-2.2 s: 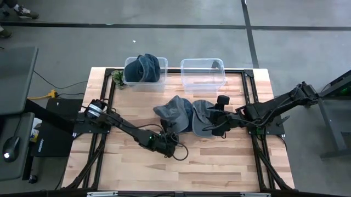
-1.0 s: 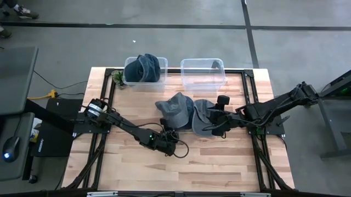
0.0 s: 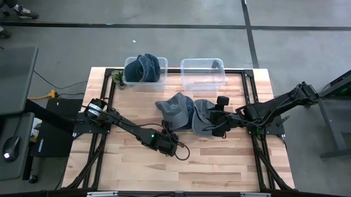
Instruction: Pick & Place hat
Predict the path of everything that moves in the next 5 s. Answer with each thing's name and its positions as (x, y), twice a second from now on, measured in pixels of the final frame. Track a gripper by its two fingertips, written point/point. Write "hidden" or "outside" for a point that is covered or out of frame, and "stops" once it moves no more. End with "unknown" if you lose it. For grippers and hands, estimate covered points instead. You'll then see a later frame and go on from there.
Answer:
gray baseball cap: (174, 111) (174, 111) (174, 110) (175, 109) (175, 108) (175, 108) (175, 107) (175, 107) (176, 104) (176, 102) (178, 102)
robot's left gripper: (173, 133)/(173, 133) (173, 125)/(172, 133) (175, 121)/(176, 131) (176, 118)/(177, 127) (177, 115)/(178, 124) (175, 115)/(176, 124) (169, 115)/(170, 123) (171, 114)/(172, 123) (171, 108)/(174, 117) (172, 109)/(174, 115) (173, 113)/(173, 113)

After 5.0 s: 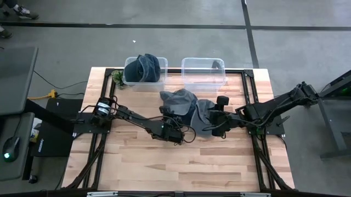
gray baseball cap: (178, 102) (179, 107) (179, 105) (179, 102) (181, 99) (182, 95) (182, 91) (185, 87) (187, 86) (189, 86) (191, 86)
gray baseball cap: (204, 118) (204, 126) stops
robot's left gripper: (173, 113)/(173, 113) (174, 114)/(174, 114) (174, 109)/(174, 109) (174, 106)/(174, 106) (177, 105)/(177, 105) (177, 102)/(177, 102) (176, 96)/(176, 96) (176, 93)/(176, 93) (174, 91)/(174, 91) (176, 92)/(176, 93) (178, 90)/(178, 90)
robot's right gripper: (206, 117)/(207, 110) (206, 118)/(207, 111) (206, 118)/(207, 111) (206, 115)/(208, 108) (202, 115)/(203, 108) (201, 109)/(203, 100) (203, 106)/(203, 97) (204, 95)/(203, 87) (202, 90)/(201, 82) (197, 91)/(198, 83) (199, 87)/(200, 82)

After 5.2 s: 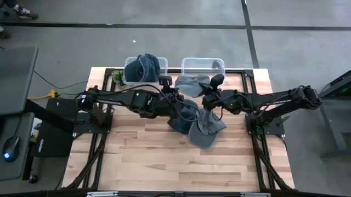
gray baseball cap: (192, 85) (194, 85) (198, 79) (197, 69) (195, 66) (194, 63) (194, 64) (195, 67) (196, 70) stops
robot's left gripper: (178, 88)/(178, 88) (177, 82)/(178, 87) (168, 68)/(171, 75) (161, 67)/(166, 75) (156, 66)/(164, 73) (158, 68)/(165, 75) (158, 68)/(165, 76) stops
robot's right gripper: (199, 85)/(199, 85) (200, 84)/(200, 84) (204, 75)/(204, 75) (208, 61)/(208, 61) (209, 53)/(209, 53) (205, 57)/(205, 57) (205, 64)/(206, 64) (208, 71)/(209, 71) (210, 68)/(210, 68) (208, 69)/(211, 65) (209, 66)/(214, 61)

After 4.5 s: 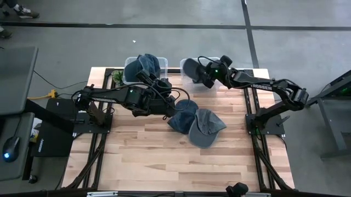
robot's left gripper: (159, 70)/(167, 78) (159, 70)/(166, 78) (159, 71)/(166, 79) (156, 76)/(162, 83) (153, 82)/(159, 89) (151, 88)/(157, 96) (156, 104)/(160, 112) (159, 111)/(163, 119) (160, 113)/(164, 121) stops
robot's right gripper: (208, 69)/(211, 65) (209, 66)/(214, 61) (212, 67)/(217, 61) (208, 83)/(211, 76) (205, 102)/(204, 93) (201, 112)/(198, 105) (200, 117)/(196, 110) (199, 116)/(194, 110) (196, 117)/(192, 111) (197, 119)/(193, 115) (193, 119)/(193, 119)

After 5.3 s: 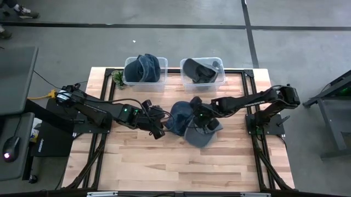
gray baseball cap: (202, 129) (203, 122) (205, 111) (206, 100) (204, 93) (203, 93) (203, 92) (202, 86) (199, 82) stops
robot's left gripper: (162, 113)/(166, 121) (165, 113)/(168, 122) (170, 109)/(174, 117) (172, 103)/(177, 111) (180, 99)/(184, 107) (184, 96)/(188, 104) (187, 101)/(187, 101) (184, 99)/(185, 99) (178, 90)/(178, 90) (176, 86)/(176, 87) (176, 88)/(176, 88)
robot's right gripper: (196, 116)/(196, 115) (201, 113)/(201, 113) (210, 103)/(210, 103) (211, 91)/(211, 91) (208, 86)/(208, 86) (208, 86)/(208, 86) (208, 86)/(208, 86) (208, 91)/(209, 87) (208, 98)/(211, 92) (198, 94)/(200, 88) (190, 93)/(191, 86)

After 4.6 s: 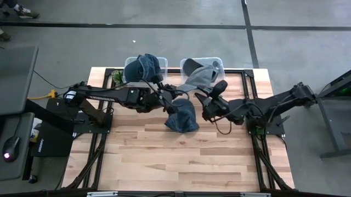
gray baseball cap: (198, 80) (198, 82) (197, 83) (197, 82) (195, 74) (195, 65) (194, 59) (196, 61) (198, 63) (197, 66) (198, 69)
robot's left gripper: (176, 87)/(176, 87) (176, 88)/(176, 88) (176, 89)/(176, 89) (174, 83)/(176, 90) (163, 78)/(168, 86) (157, 84)/(162, 91) (155, 94)/(160, 100) (157, 98)/(162, 104) (160, 99)/(165, 106) stops
robot's right gripper: (196, 94)/(198, 87) (189, 92)/(190, 86) (188, 89)/(188, 88) (190, 85)/(190, 85) (194, 70)/(195, 70) (197, 58)/(198, 57) (200, 50)/(200, 50) (206, 55)/(206, 55) (209, 58)/(209, 58) (203, 62)/(203, 62) (204, 65)/(205, 65)

